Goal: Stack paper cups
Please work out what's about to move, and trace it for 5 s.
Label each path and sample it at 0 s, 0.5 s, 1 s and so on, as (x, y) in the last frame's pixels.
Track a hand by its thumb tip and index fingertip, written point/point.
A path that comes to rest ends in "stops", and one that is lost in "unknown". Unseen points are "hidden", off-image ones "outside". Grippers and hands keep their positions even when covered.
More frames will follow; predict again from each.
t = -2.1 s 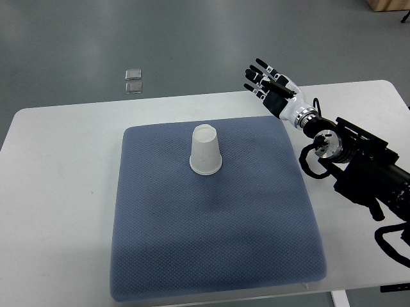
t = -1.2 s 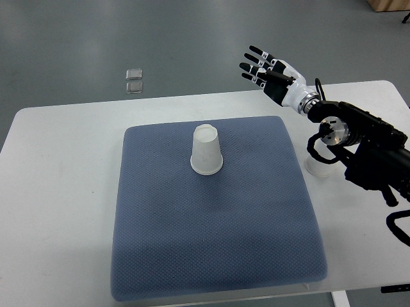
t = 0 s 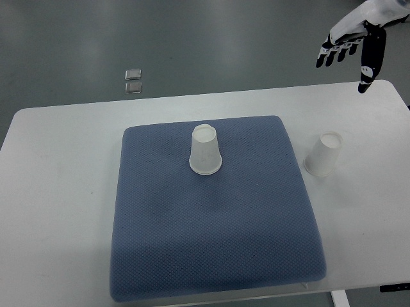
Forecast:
white paper cup: (324, 155) (324, 155) (324, 155) (324, 155) (324, 155) (324, 155) (324, 155) (323, 155) (322, 154) (326, 137) (332, 116)
five-fingered robot hand: (361, 91)/(317, 66) (365, 87)/(320, 59) (352, 123)/(318, 96) (343, 147)/(315, 119) (342, 156)/(317, 129) (340, 159)/(316, 134) (339, 161)/(316, 137) (337, 160)/(315, 137) (333, 158)/(313, 137) (336, 140)/(317, 122) (340, 118)/(323, 102)

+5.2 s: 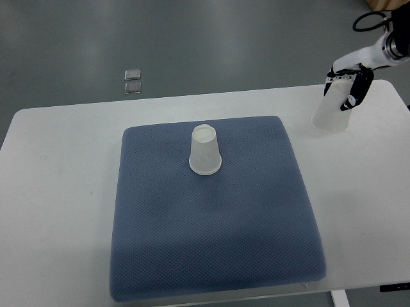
white paper cup: (334, 107) (339, 70) (330, 47) (273, 53) (214, 87) (200, 103) (201, 108) (204, 111) (205, 114) stops
five-fingered robot hand: (342, 109)/(325, 94) (350, 71)/(327, 57) (342, 49)/(317, 34) (284, 55)/(260, 39) (222, 89)/(200, 74) (207, 105)/(187, 90) (208, 110)/(189, 95) (212, 114)/(193, 99) (214, 118)/(194, 102) stops

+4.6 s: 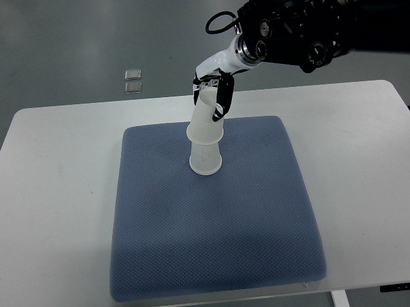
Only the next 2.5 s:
white paper cup: (206, 116) (206, 117) (205, 146) stops
five-fingered robot hand: (215, 120)/(195, 104) (215, 122)/(193, 102) (211, 122)/(190, 104) (199, 109)/(182, 85) (224, 56)/(223, 30) (286, 46)/(284, 22)

